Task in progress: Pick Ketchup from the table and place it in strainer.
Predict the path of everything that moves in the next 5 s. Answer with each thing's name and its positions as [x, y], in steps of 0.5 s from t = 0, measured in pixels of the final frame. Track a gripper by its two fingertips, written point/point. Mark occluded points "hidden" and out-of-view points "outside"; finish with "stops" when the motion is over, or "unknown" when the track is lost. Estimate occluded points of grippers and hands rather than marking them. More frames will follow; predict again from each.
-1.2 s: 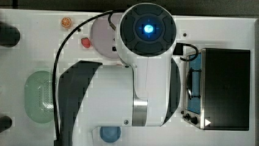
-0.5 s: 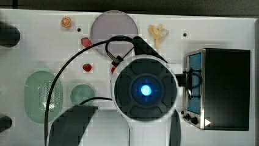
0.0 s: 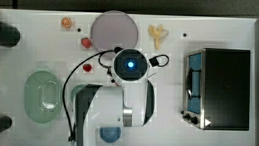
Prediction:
red ketchup bottle: [119, 80] hidden hidden hidden hidden [123, 71] [112, 67] [83, 76] [56, 85] [49, 88] [48, 90]
gripper: [138, 82]/[117, 75] [135, 82]/[116, 84] [130, 81]/[113, 84] [129, 88]/[115, 90] [127, 84]/[117, 86] [132, 82]/[119, 84] [119, 77]/[104, 80] [84, 89]/[69, 91] [52, 96]/[38, 97] [47, 99]/[34, 98] [54, 100]/[35, 97]

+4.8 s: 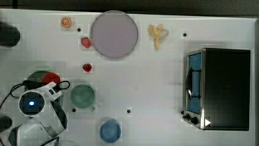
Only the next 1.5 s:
gripper: [50, 99]/[35, 97] [56, 94]/[36, 91] [84, 73]/[63, 63] [140, 90]/[122, 71]

